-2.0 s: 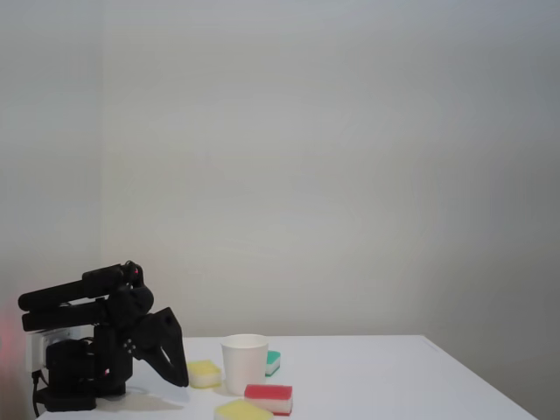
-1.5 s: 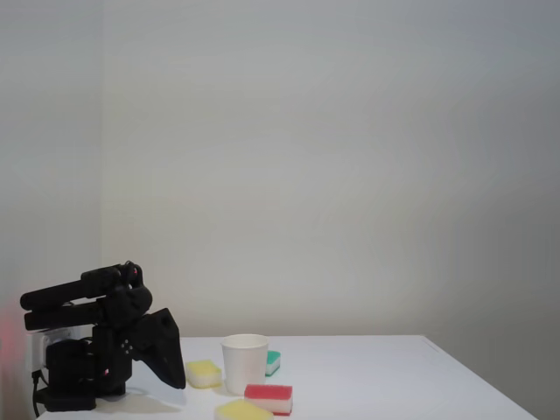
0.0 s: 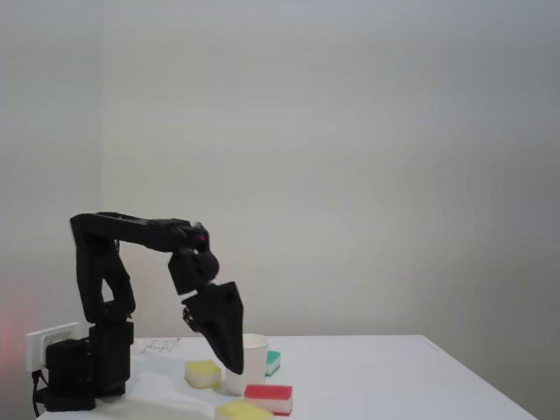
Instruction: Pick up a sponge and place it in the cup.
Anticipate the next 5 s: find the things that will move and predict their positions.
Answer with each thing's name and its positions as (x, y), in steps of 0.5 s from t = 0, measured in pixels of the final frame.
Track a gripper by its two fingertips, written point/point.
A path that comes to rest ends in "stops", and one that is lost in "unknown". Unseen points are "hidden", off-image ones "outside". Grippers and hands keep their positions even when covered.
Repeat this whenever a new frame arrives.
yellow and white sponge: (243, 414) (243, 414) (243, 414) (243, 414) (243, 414) (254, 416) (265, 417) (276, 418) (283, 387) (291, 354) (281, 309)
black robot gripper: (235, 373)/(241, 374) (250, 378)/(259, 375) (219, 391)/(257, 387) (216, 400)/(265, 403) (224, 408)/(277, 418) (238, 412)/(278, 418) (252, 415)/(280, 418) (266, 418)/(282, 418) (269, 377)/(283, 379) (272, 334)/(284, 339) (257, 292)/(271, 295)

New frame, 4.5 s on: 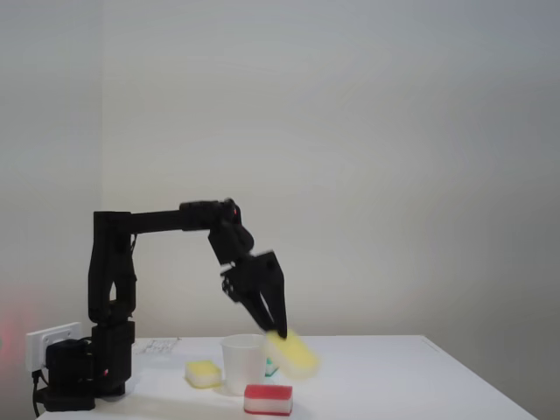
yellow and white sponge: (291, 354) (281, 309) (256, 295) (242, 299) (235, 316) (243, 328) (242, 338) stops
black robot gripper: (272, 334)/(284, 339) (257, 292)/(271, 295) (233, 280)/(246, 283) (221, 284)/(234, 287) (219, 297)/(229, 302) (227, 312)/(241, 313) (213, 314)/(244, 310) (229, 298)/(235, 298) (197, 339)/(203, 338) (186, 369)/(192, 369) (183, 385)/(188, 385)

